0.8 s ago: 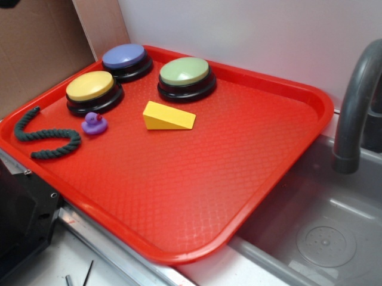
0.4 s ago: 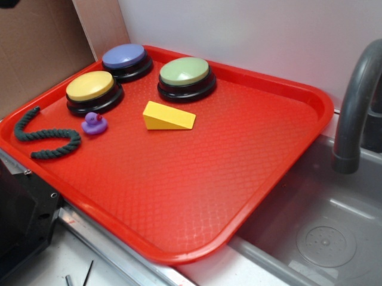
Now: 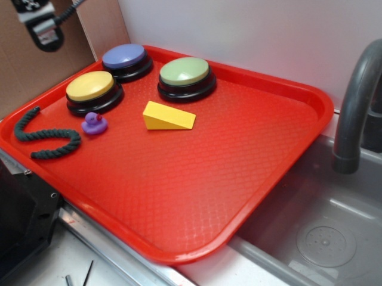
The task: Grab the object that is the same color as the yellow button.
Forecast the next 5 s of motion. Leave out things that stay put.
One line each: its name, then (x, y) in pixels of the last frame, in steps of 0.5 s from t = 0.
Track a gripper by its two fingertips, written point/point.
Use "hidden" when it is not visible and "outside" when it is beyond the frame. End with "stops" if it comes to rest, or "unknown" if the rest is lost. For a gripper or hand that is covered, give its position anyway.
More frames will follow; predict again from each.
yellow wedge block: (167, 117) (167, 117) (167, 117) (168, 118) (177, 126) (177, 127) (173, 128) (171, 129) (146, 92) (116, 46) (98, 19)
robot's right gripper: (50, 16)/(62, 38) (125, 68)/(125, 94) (152, 97)/(155, 124) (161, 109)/(159, 137) (177, 117)/(171, 147) (177, 111)/(187, 140) (166, 120)/(169, 149) (163, 126)/(172, 153) (168, 129)/(177, 150) (141, 69)/(150, 87) outside

